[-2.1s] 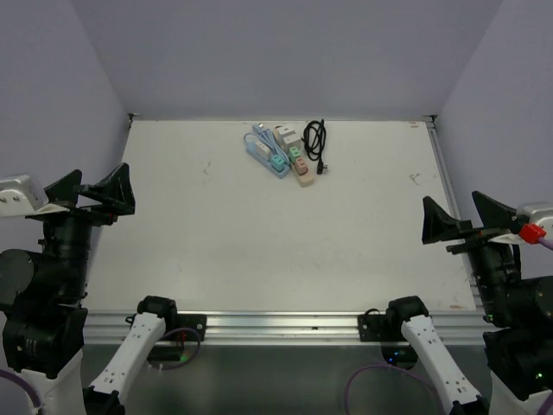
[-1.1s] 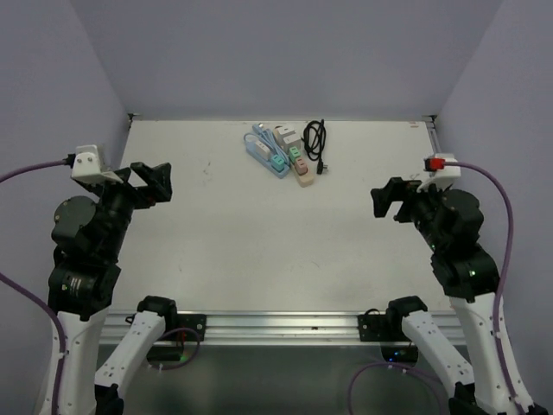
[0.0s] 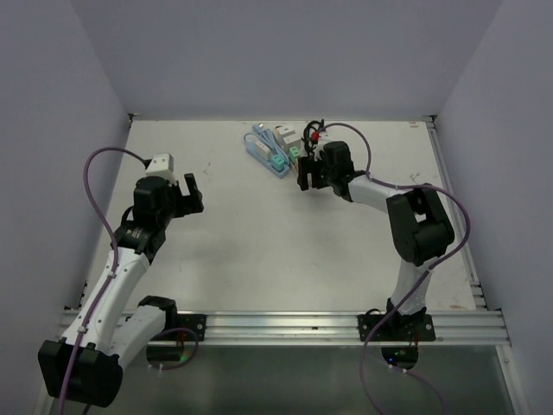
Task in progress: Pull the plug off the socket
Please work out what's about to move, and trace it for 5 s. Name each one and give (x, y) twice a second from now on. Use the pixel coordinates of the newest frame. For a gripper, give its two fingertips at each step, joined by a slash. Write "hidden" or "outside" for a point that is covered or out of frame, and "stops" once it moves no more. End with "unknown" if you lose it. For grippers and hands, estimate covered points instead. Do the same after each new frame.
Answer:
beige power strip: (294, 157) (294, 157) (297, 161) (305, 179) (313, 204) (307, 222) (296, 228) (292, 231) (292, 233) (290, 235) (288, 239)
white charger plug: (286, 133) (286, 133) (290, 137) (299, 154) (310, 179) (306, 197) (295, 203) (292, 206) (292, 209) (290, 211) (288, 214)
white charger plug: (291, 142) (291, 142) (295, 146) (305, 163) (317, 188) (313, 207) (302, 214) (299, 216) (298, 219) (297, 222) (295, 225)
green plug: (295, 154) (295, 154) (299, 158) (308, 175) (320, 200) (316, 220) (306, 227) (302, 230) (301, 233) (300, 235) (297, 239)
pink plug: hidden hidden hidden hidden (331, 221) (323, 233) (312, 241) (308, 244) (308, 247) (307, 249) (304, 253)
robot's left gripper: (170, 198)/(200, 194) (170, 197)/(200, 193) (170, 197)/(200, 193) (168, 197)/(198, 192) (178, 203)/(205, 195) (198, 225)/(220, 213) (239, 242)/(257, 231) (255, 243)/(272, 231) (259, 223)/(274, 208) (272, 215)/(285, 201) (273, 213)/(278, 208)
robot's right gripper: (299, 181)/(319, 176) (295, 181)/(312, 176) (300, 183)/(313, 179) (314, 201)/(327, 199) (324, 232)/(336, 231) (314, 250)/(325, 248) (303, 257)/(315, 254) (299, 260)/(310, 257) (300, 265)/(311, 262) stops

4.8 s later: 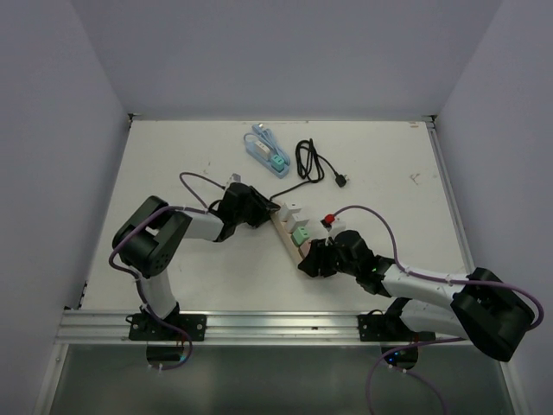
beige power strip: (290, 236) (282, 245) (266, 261) (265, 263) (264, 265) (264, 265) (264, 265) (268, 262) (271, 260) (273, 259) (276, 259)
white charger plug: (290, 211) (284, 220) (271, 235) (270, 237) (270, 239) (270, 239) (270, 239) (273, 236) (276, 234) (277, 234) (280, 233)
white charger plug: (297, 222) (290, 231) (276, 247) (275, 249) (274, 251) (274, 251) (274, 251) (277, 248) (281, 246) (282, 246) (286, 246)
green plug: (300, 236) (292, 245) (276, 262) (276, 265) (274, 266) (274, 266) (275, 267) (277, 264) (281, 263) (283, 262) (287, 262)
pink plug: (307, 250) (298, 259) (281, 278) (279, 280) (277, 283) (278, 283) (279, 283) (282, 280) (285, 280) (287, 279) (292, 278)
robot's left gripper: (273, 213)/(279, 206) (268, 217)/(273, 212) (254, 230)/(260, 226) (254, 232)/(259, 228) (253, 233)/(258, 229) (253, 233)/(258, 229) (252, 233)/(257, 229) (255, 230)/(260, 227) (259, 229)/(264, 225) stops
robot's right gripper: (299, 266)/(309, 263) (291, 268)/(311, 260) (284, 240)/(308, 233) (264, 230)/(289, 230) (261, 235)/(286, 235) (260, 234)/(277, 234) (263, 233)/(278, 234) (269, 230)/(282, 232) (273, 229)/(286, 230) (273, 228)/(286, 228) (277, 228)/(290, 229)

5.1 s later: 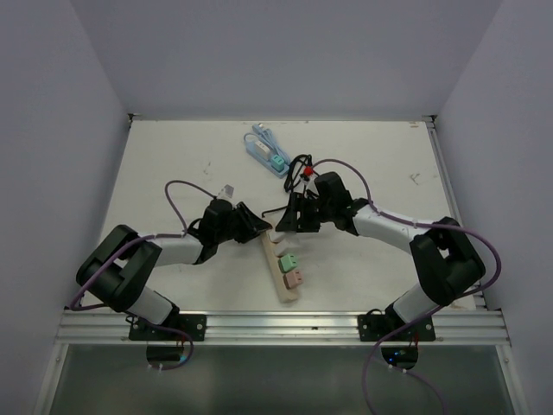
beige power strip: (277, 259) (277, 258) (281, 256) (282, 255) (269, 256) (265, 256) (264, 257) (263, 257) (263, 259) stops
white charger plug: (281, 233) (281, 233) (285, 230) (286, 229) (300, 216) (336, 202) (371, 198) (371, 207) (374, 215) (374, 216) hidden
white charger plug: (287, 246) (287, 245) (291, 243) (292, 242) (278, 243) (275, 242) (273, 243) (273, 243) (272, 245) stops
green plug: (288, 262) (288, 261) (292, 260) (293, 259) (279, 257) (276, 257) (274, 258) (274, 258) (273, 260) stops
pink plug: (293, 278) (293, 277) (298, 275) (299, 274) (284, 273) (282, 273) (279, 273) (279, 273) (277, 275) stops
robot's left gripper: (263, 229)/(268, 225) (262, 228)/(267, 224) (265, 226)/(270, 222) (267, 225)/(272, 221) (255, 226)/(261, 221) (250, 227)/(255, 223) (250, 227)/(255, 223) stops
robot's right gripper: (279, 228)/(291, 229) (276, 227)/(290, 227) (282, 225)/(295, 225) (283, 224)/(296, 225) (290, 209)/(304, 209) (343, 190)/(360, 192) (368, 182)/(385, 186) (366, 191)/(383, 194) (364, 205)/(386, 209) (347, 208)/(372, 213) (292, 229)/(314, 230)

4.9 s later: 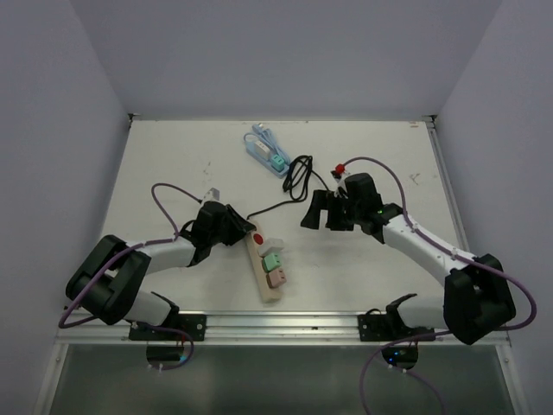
robot's left gripper: (248, 231)/(254, 227) (248, 231)/(253, 227) (247, 232)/(253, 228) (246, 233)/(252, 229) (240, 244)/(255, 231) (249, 249)/(259, 240) stops
robot's right gripper: (302, 223)/(326, 224) (270, 240)/(292, 239) (264, 248)/(285, 247) (265, 247)/(278, 246) stops

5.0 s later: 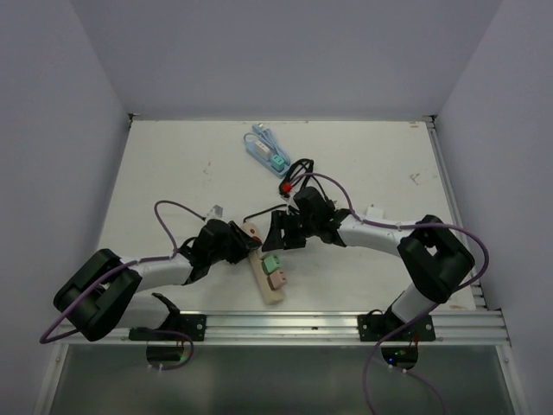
beige power strip: (262, 263) (265, 259) (267, 259) (272, 255) (274, 254) (276, 252) (278, 250) (281, 247) (281, 246) (271, 248) (269, 249)
white charger plug: (270, 249) (273, 246) (274, 246) (279, 241) (281, 240) (283, 238) (284, 237) (288, 234) (288, 231) (306, 214) (335, 193)
green plug: (271, 264) (275, 260) (276, 260) (281, 256) (282, 255) (285, 253) (287, 252) (290, 247) (290, 245) (280, 249) (278, 250)
pink plug: (277, 279) (282, 276) (283, 276) (287, 272) (289, 271) (291, 269) (293, 267) (296, 263) (296, 260) (285, 263) (283, 264)
robot's left gripper: (253, 248)/(259, 243) (257, 244)/(263, 239) (257, 244)/(263, 240) (262, 239)/(268, 234) (262, 240)/(268, 236) (266, 237)/(272, 232) (268, 236)/(274, 232) (271, 233)/(277, 228) (271, 230)/(277, 226) (262, 234)/(268, 230) (261, 235)/(267, 231)
robot's right gripper: (264, 248)/(277, 247) (268, 244)/(281, 244) (269, 244)/(282, 243) (276, 239)/(288, 239) (275, 240)/(288, 239) (281, 236)/(292, 236) (280, 236)/(294, 235) (286, 231)/(298, 232) (284, 229)/(297, 229) (303, 211)/(316, 215) (329, 191)/(345, 193)

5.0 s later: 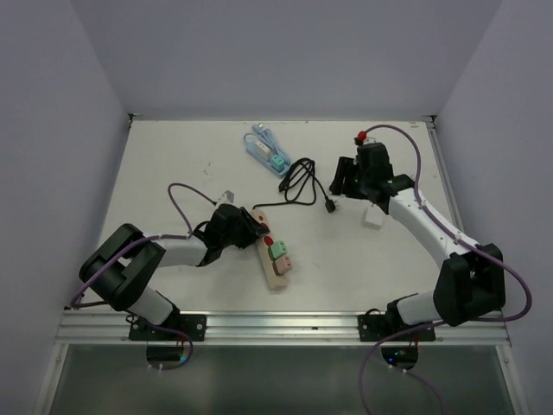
white charger plug: (338, 191) (376, 177) (383, 186) (385, 192) stops
robot's left gripper: (260, 235)/(267, 231) (260, 235)/(266, 231) (260, 236)/(266, 231) (259, 236)/(265, 232) (259, 236)/(265, 232) (259, 236)/(265, 232) (259, 236)/(265, 232) (259, 236)/(265, 232) (252, 241)/(266, 231) (256, 247)/(265, 240) (258, 247)/(264, 242)
robot's right gripper: (332, 188)/(349, 190) (379, 172)/(397, 176) (378, 180)/(395, 182) (373, 195)/(397, 196) (348, 183)/(374, 186) (285, 233)/(305, 232) (269, 249)/(285, 250) (272, 251)/(277, 252) (270, 251)/(276, 250) stops

